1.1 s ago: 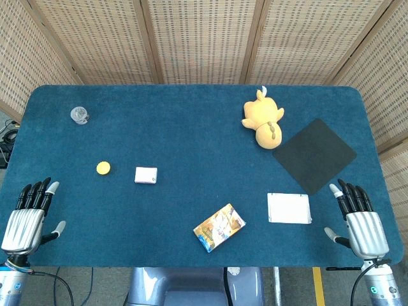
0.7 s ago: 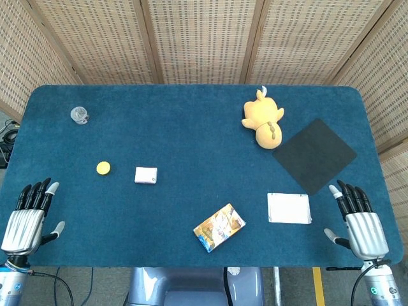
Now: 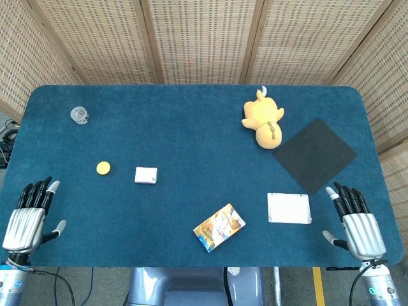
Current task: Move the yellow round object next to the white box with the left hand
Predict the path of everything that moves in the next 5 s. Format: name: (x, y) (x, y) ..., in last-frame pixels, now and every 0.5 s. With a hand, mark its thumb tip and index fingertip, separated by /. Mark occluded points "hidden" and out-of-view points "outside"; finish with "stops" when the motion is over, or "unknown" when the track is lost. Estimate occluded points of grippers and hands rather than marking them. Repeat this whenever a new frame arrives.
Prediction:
yellow round object: (103, 168) (103, 168) (103, 168) (103, 168) (103, 168) (103, 168) (103, 169) (102, 171) (112, 165) (142, 167) (158, 170)
left robot hand: (64, 221)/(58, 182) (74, 202)/(72, 163) (84, 183)/(86, 151) (89, 175)/(91, 152) (93, 178)/(95, 156) (98, 178)/(101, 158) (103, 179)/(105, 160) (102, 180)/(104, 163) (113, 175)/(115, 157) (143, 176)/(146, 159) (158, 180)/(162, 163)
right robot hand: (324, 232)/(328, 188) (324, 232)/(329, 188) (325, 230)/(330, 186) (327, 229)/(332, 185) (330, 228)/(335, 184) (329, 228)/(335, 184) (329, 228)/(335, 184) (329, 228)/(335, 184) (330, 228)/(337, 183) (331, 227)/(338, 183) (331, 226)/(340, 182)

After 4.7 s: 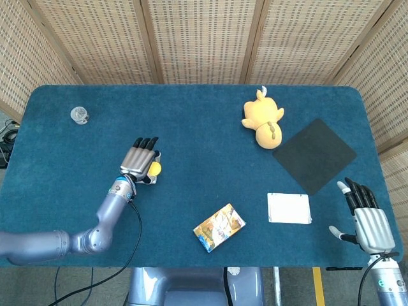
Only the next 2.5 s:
yellow round object: (154, 168) (162, 172) (169, 178) stops
left robot hand: (155, 178)/(158, 161) (161, 182)/(166, 165) (166, 186)/(173, 167) (170, 186)/(180, 159) (167, 178)/(175, 142) (98, 189)/(92, 149)

